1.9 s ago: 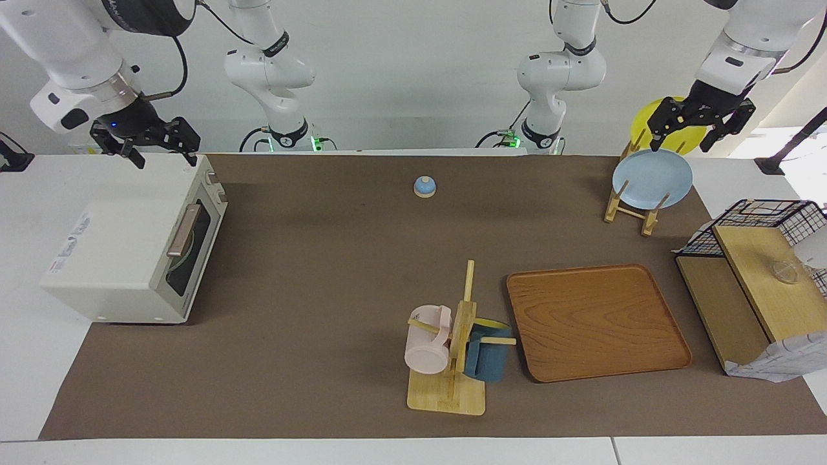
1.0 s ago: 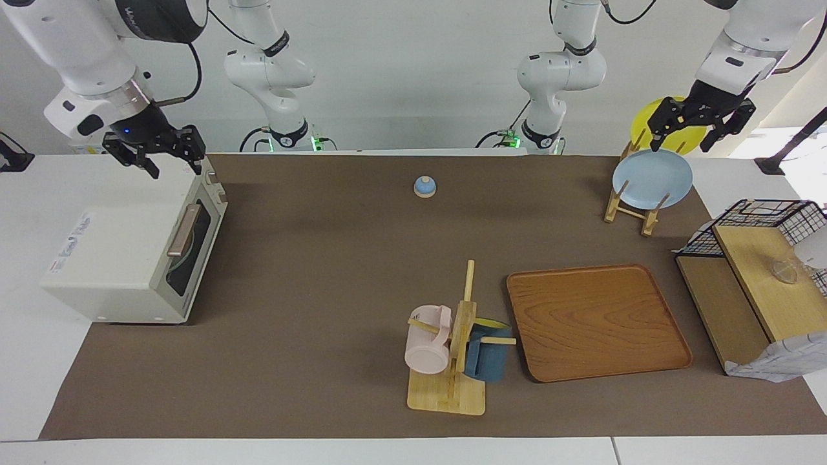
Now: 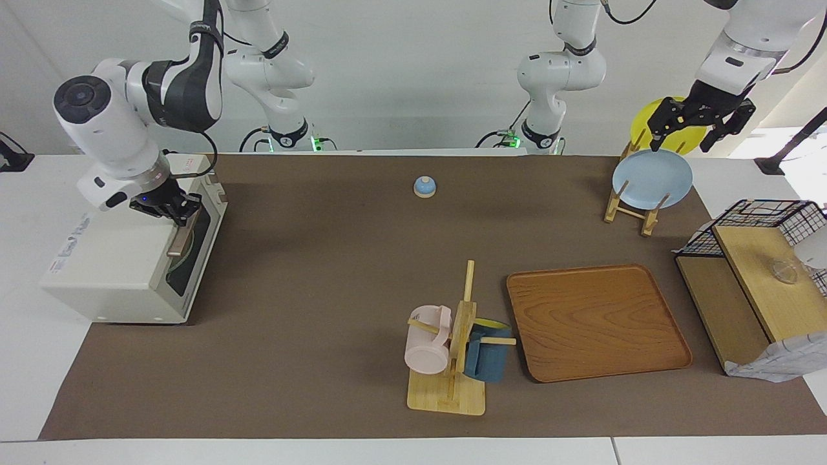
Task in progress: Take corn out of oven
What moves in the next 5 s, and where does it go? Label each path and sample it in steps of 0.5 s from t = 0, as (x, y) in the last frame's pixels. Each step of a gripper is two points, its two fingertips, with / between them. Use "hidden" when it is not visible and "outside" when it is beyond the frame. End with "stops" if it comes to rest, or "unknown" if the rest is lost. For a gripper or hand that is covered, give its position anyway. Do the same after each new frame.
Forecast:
toaster oven door: (191, 247) (199, 250) (218, 257) (231, 264) stops
pale green plate: hidden hidden hidden (180, 251) (185, 252) (191, 254) (193, 254) (193, 254) (197, 261) (249, 263) (368, 254)
yellow corn cob: hidden hidden hidden (187, 248) (193, 253) (195, 256) (195, 256) (192, 256) (191, 262) (232, 263) (338, 252)
robot's right gripper: (182, 222)/(182, 222) (184, 225)/(184, 225) (239, 253)/(239, 253) (262, 286)/(263, 286) (251, 290)/(268, 290) (224, 255)/(255, 257) (222, 255)/(251, 256) (218, 258)/(243, 259) (226, 258)/(231, 258) (283, 249)/(286, 249) (409, 252)/(412, 252)

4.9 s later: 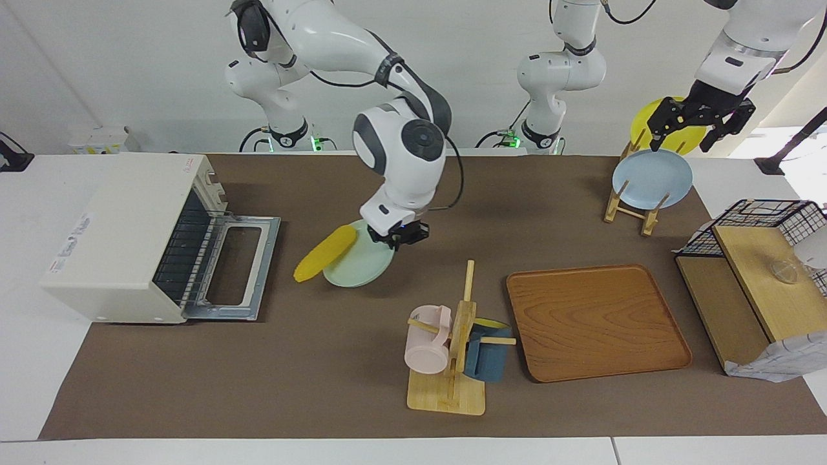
toaster oven door: (235, 267) (235, 267) (235, 267) (235, 267) (235, 267) (235, 267) (233, 266) (224, 262) (201, 252) (191, 247) (191, 247)
pale green plate: (357, 254) (423, 253) (430, 254) stops
yellow corn cob: (326, 253) (396, 248) (418, 251) (434, 256) (434, 256) (434, 256) (437, 258) (467, 262) (565, 281) (610, 313) (605, 320)
robot's left gripper: (657, 148)/(704, 148) (657, 148)/(704, 148) (657, 148)/(704, 148) (628, 159)/(674, 159) (464, 217)/(500, 217) (419, 249)/(453, 252) (414, 265)/(441, 267) (438, 270)/(457, 268) (582, 294)/(602, 291) (597, 333)/(616, 331) (598, 329)/(634, 323)
robot's right gripper: (390, 248)/(393, 249) (456, 254)/(459, 255) (458, 254)/(481, 257) (348, 251)/(361, 253) (291, 269)/(291, 269) (281, 270)/(282, 270) (271, 272)/(271, 272) (262, 264)/(262, 264) (206, 234)/(207, 234) (198, 203)/(211, 202) (162, 160)/(210, 157)

